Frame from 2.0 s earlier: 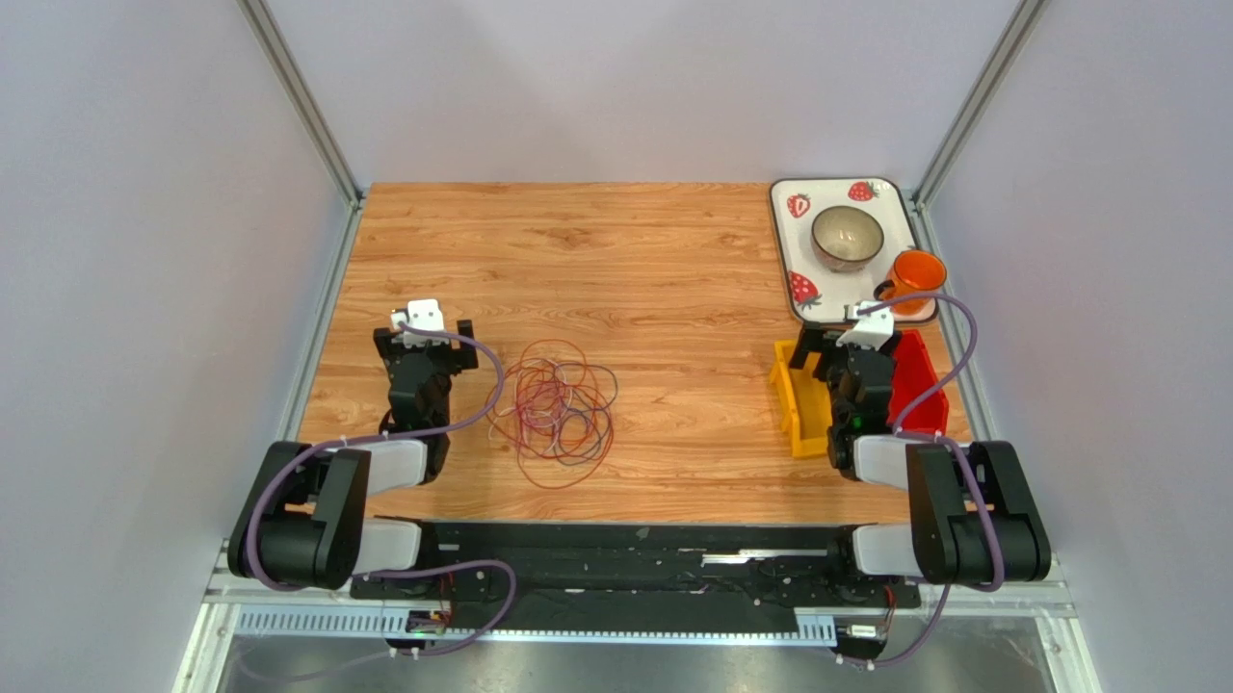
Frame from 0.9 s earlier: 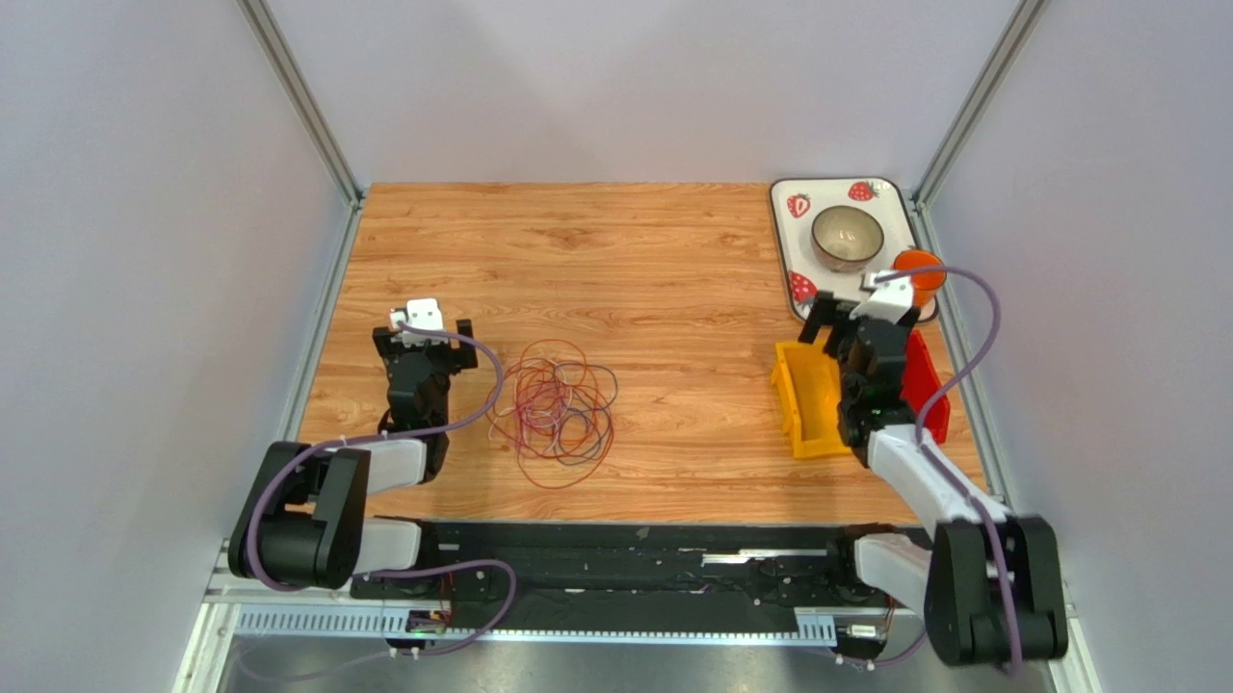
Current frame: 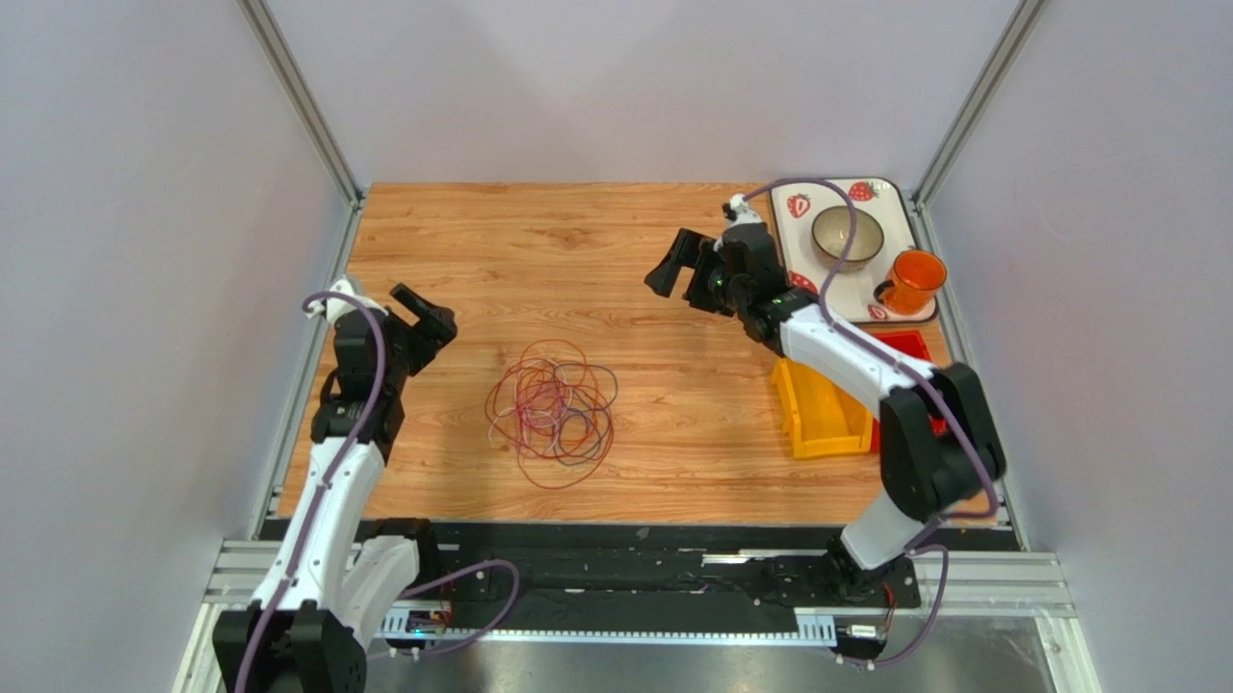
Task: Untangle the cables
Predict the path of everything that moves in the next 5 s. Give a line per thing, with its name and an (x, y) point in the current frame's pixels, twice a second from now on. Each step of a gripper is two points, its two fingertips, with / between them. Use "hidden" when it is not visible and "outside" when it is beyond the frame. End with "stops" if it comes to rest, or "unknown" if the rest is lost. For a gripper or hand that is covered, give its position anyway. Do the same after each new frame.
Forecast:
thin pink cable: (539, 404) (539, 404) (539, 404) (537, 392) (526, 343) (541, 392) (545, 408) stops
robot's left gripper: (413, 343)/(447, 313) (463, 371)/(499, 356) (474, 386)/(506, 377) (506, 372)/(506, 372) (485, 221)/(485, 221) (559, 398)/(565, 398) (534, 374)/(575, 374) (491, 420)/(528, 412) (496, 421)/(530, 412) stops
robot's right gripper: (647, 279)/(690, 293) (617, 280)/(658, 288) (621, 281)/(660, 289) (614, 284)/(652, 292) (610, 306)/(645, 311) (637, 303)/(677, 305) (618, 372)/(668, 365) (621, 415)/(668, 387) (607, 419)/(650, 383) (584, 422)/(622, 384) (576, 418)/(610, 377)

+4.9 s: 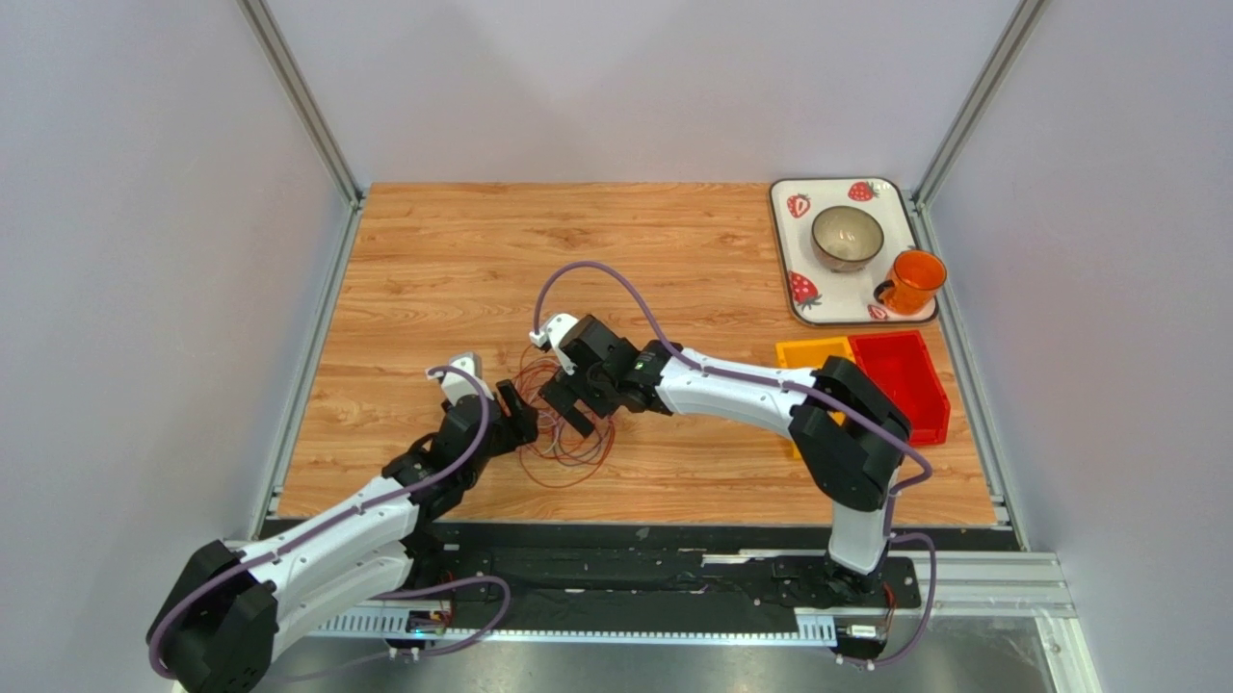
thin pink cable: (545, 408) (545, 408) (545, 408) (545, 408) (545, 408) (547, 403) (565, 374) (637, 306) (828, 151) (870, 177) (887, 255)
thin pink cable: (553, 408) (553, 408) (553, 408) (553, 408) (553, 408) (553, 408) (555, 407) (566, 401) (588, 391) stops
red cable: (559, 412) (559, 412) (559, 412) (559, 412) (559, 412) (559, 412) (561, 411) (571, 406) (599, 391) stops
dark blue cable: (574, 412) (574, 412) (574, 412) (574, 412) (574, 412) (574, 412) (575, 411) (579, 408) (599, 397) stops
white cable: (559, 414) (559, 414) (559, 414) (559, 414) (559, 414) (559, 414) (560, 413) (567, 408) (586, 393) stops
robot's left gripper: (501, 420)/(534, 410) (502, 420)/(534, 410) (502, 420)/(534, 410) (496, 421)/(527, 411) (489, 424)/(518, 413) (487, 427)/(516, 414) (499, 414)/(528, 404) (532, 388)/(561, 382) (563, 364)/(581, 360) (569, 366)/(602, 361) (602, 292)/(634, 289)
robot's right gripper: (577, 418)/(612, 377) (570, 429)/(602, 386) (570, 440)/(598, 397) (570, 430)/(587, 402) (570, 421)/(576, 410) (578, 407)/(578, 407) (611, 304)/(611, 304) (705, 208)/(705, 208) (847, 132)/(847, 132) (884, 157)/(884, 157) (922, 185)/(922, 185)

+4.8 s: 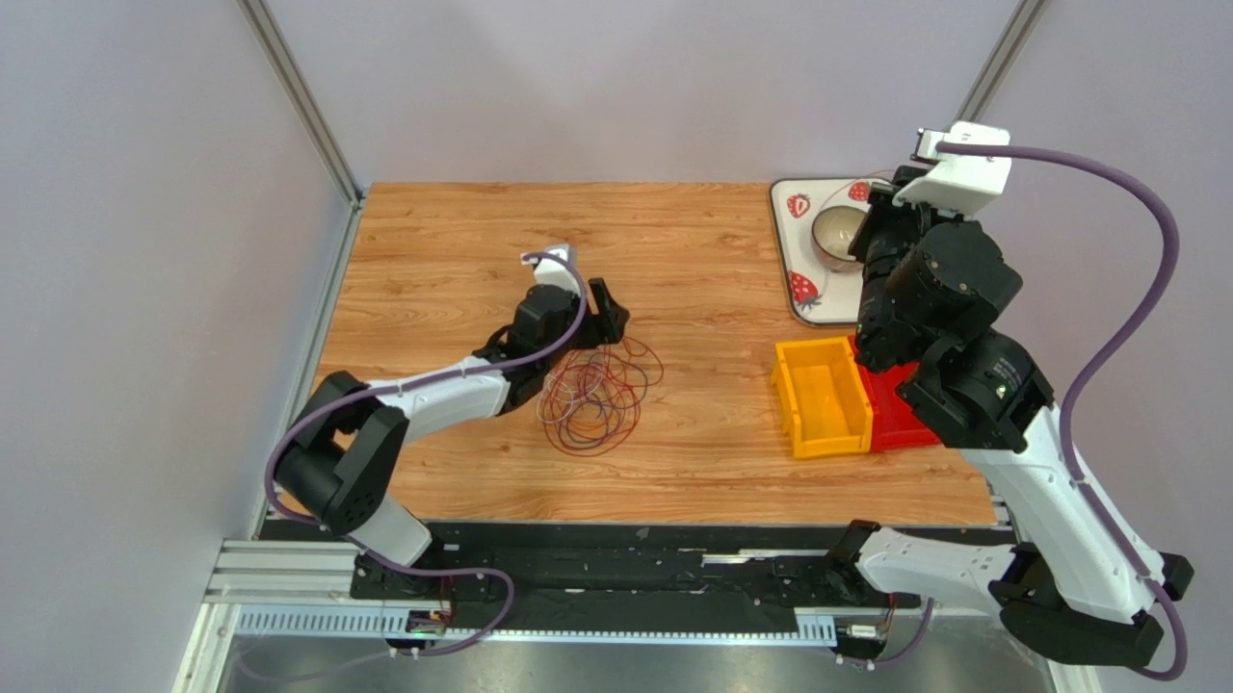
thin pink cable: (877, 237) (911, 298) (921, 350) (900, 376) (894, 379) stops
robot's left gripper: (591, 315)/(626, 312) (589, 315)/(616, 310) (598, 311)/(622, 307) (600, 313)/(622, 310) (600, 313)/(623, 309) (600, 313)/(623, 309) (597, 319)/(619, 315) (566, 324)/(591, 317) (530, 327)/(553, 316) (511, 343)/(538, 326) (519, 364)/(547, 353)
robot's right gripper: (902, 185)/(902, 185) (978, 203)/(978, 203) (955, 278)/(955, 278) (924, 325)/(924, 325) (894, 347)/(894, 347) (884, 347)/(887, 350) (892, 302)/(910, 315) (746, 304)/(770, 310) (617, 344)/(639, 340) (609, 342)/(631, 338) (653, 337)/(676, 334)

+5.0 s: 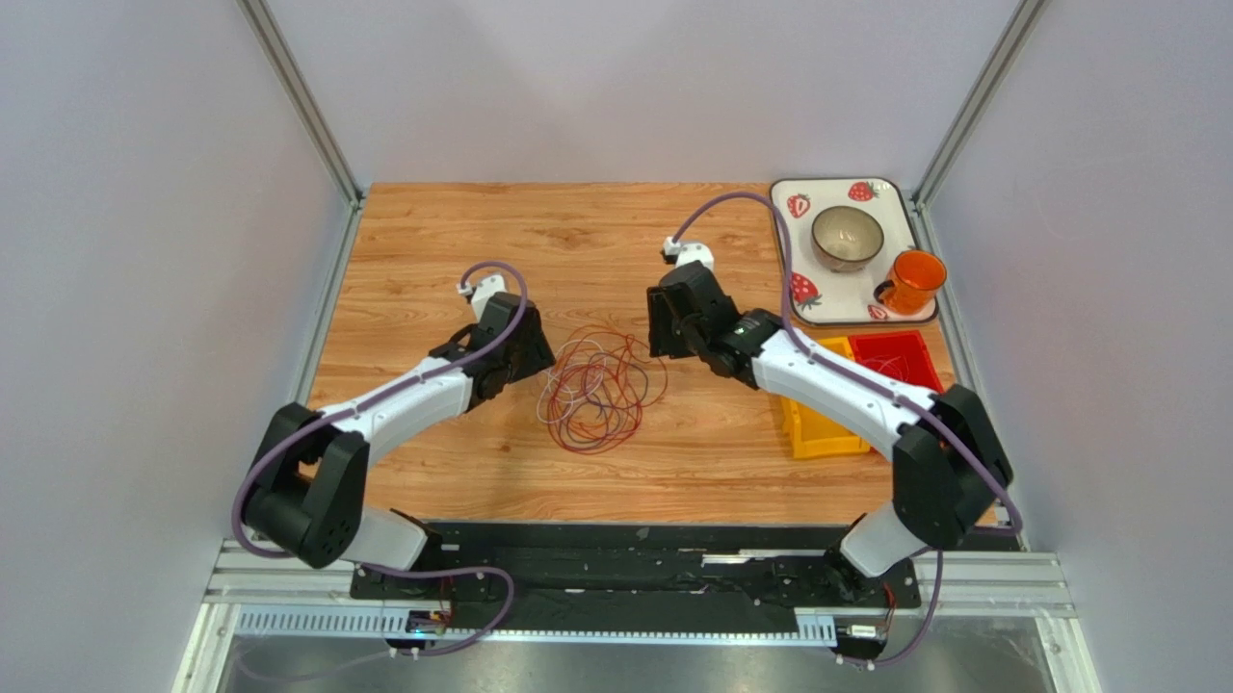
thin pink cable: (588, 391) (588, 391) (588, 391) (588, 391) (577, 378) (557, 218) (597, 388) (617, 450) (623, 458) stops
robot's left gripper: (519, 364)/(547, 353) (520, 370)/(547, 362) (528, 376)/(550, 371) (539, 370)/(545, 369) (549, 339)/(549, 339) (515, 192)/(515, 192) (573, 329)/(573, 329) (606, 416)/(606, 416) (576, 424)/(594, 427) (533, 415)/(549, 414) (525, 432)/(538, 431)
robot's right gripper: (653, 337)/(676, 334) (673, 362)/(696, 360) (673, 363)/(695, 361) (671, 366)/(693, 364) (669, 368)/(689, 366) (667, 365)/(687, 362) (687, 363)/(708, 362) (686, 386)/(709, 384) (661, 438)/(684, 432) (601, 434)/(622, 417) (600, 457)/(617, 441)

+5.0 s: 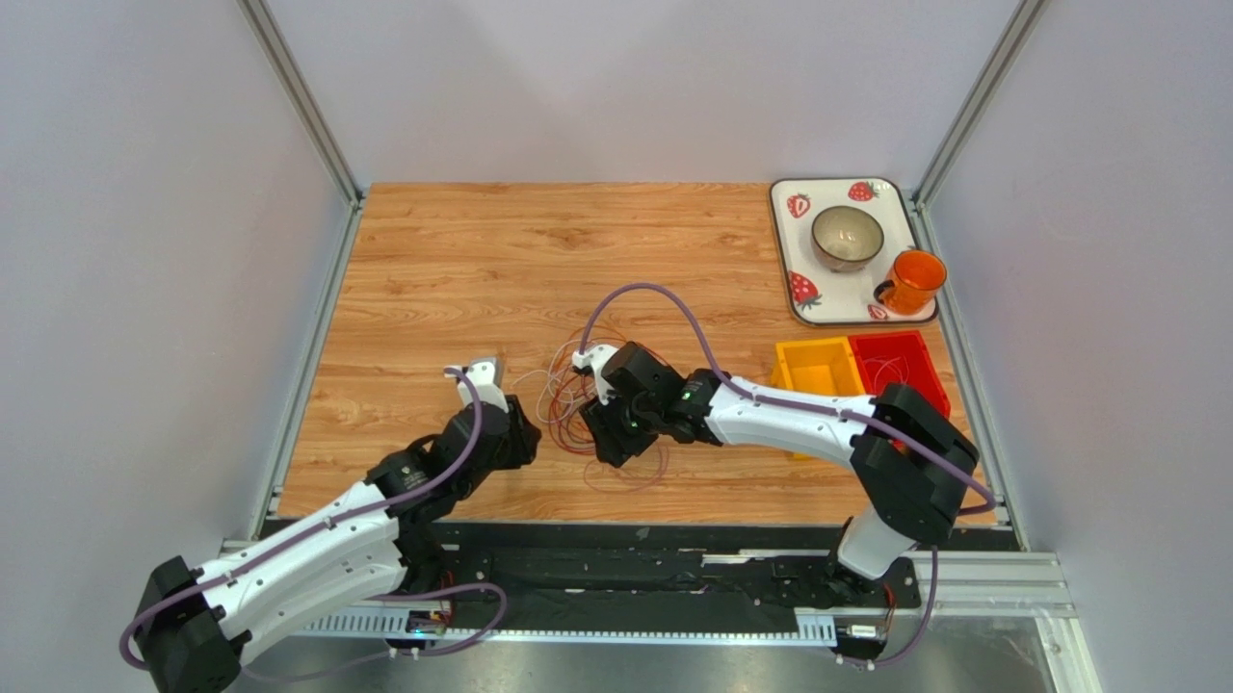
thin pink cable: (624, 460) (624, 460) (620, 464) (623, 458) (652, 427) (750, 353) (843, 345) (881, 363) (892, 376) (893, 367) (899, 369)
robot's right gripper: (600, 457)/(617, 441) (611, 481)/(629, 467) (604, 486)/(622, 470) (609, 470)/(609, 470) (634, 414)/(634, 414) (749, 330)/(749, 330) (862, 325)/(862, 325) (888, 337)/(888, 337) (895, 350)/(895, 350) (886, 336)/(886, 336) (920, 329)/(920, 329)

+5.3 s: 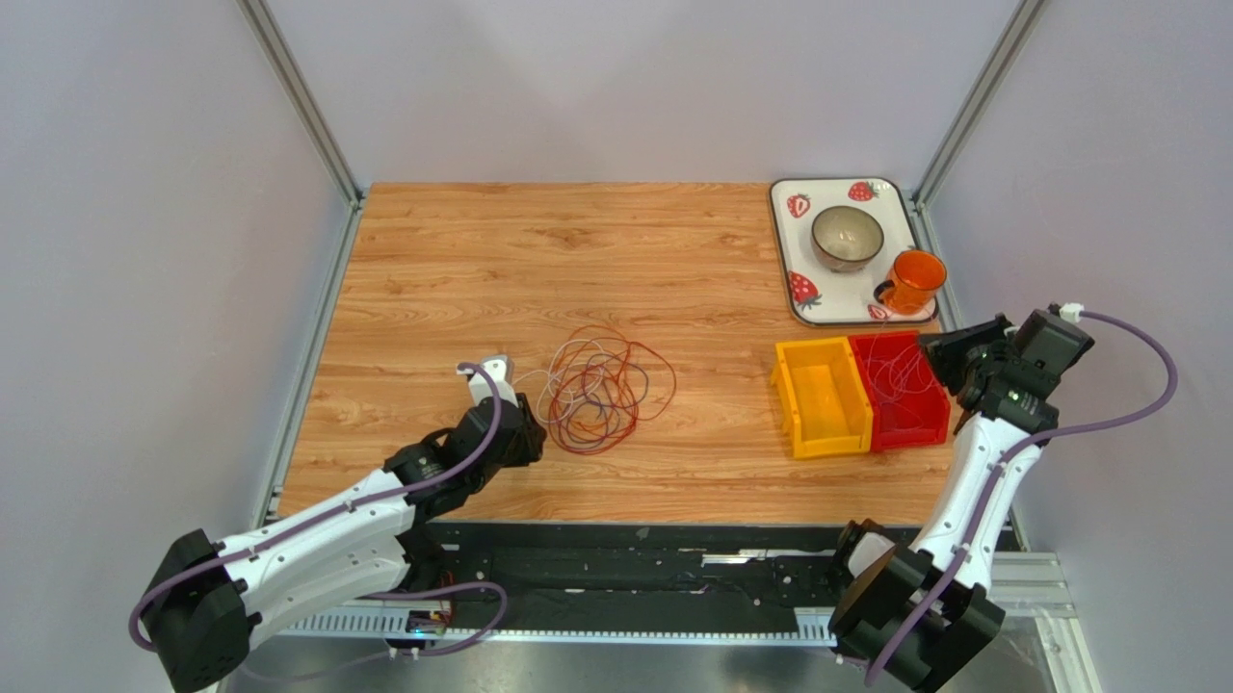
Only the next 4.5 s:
thin pink cable: (904, 373) (900, 381) (888, 379) (890, 381) (899, 387) (896, 391) stops
robot's left gripper: (533, 432)/(543, 431) (533, 433)/(543, 432) (536, 435)/(546, 434) (537, 433)/(547, 432) (535, 431)/(544, 430) (535, 430)/(544, 429) (534, 430)/(544, 429) (534, 430)/(543, 429) (533, 432)/(553, 431) (579, 383)/(611, 389)
robot's right gripper: (921, 337)/(921, 337) (904, 350)/(904, 350) (864, 347)/(864, 347) (884, 348)/(884, 348) (908, 356)/(908, 356) (899, 360)/(899, 360) (898, 371)/(901, 374) (883, 317)/(899, 329) (754, 334)/(773, 338) (710, 377)/(728, 379)

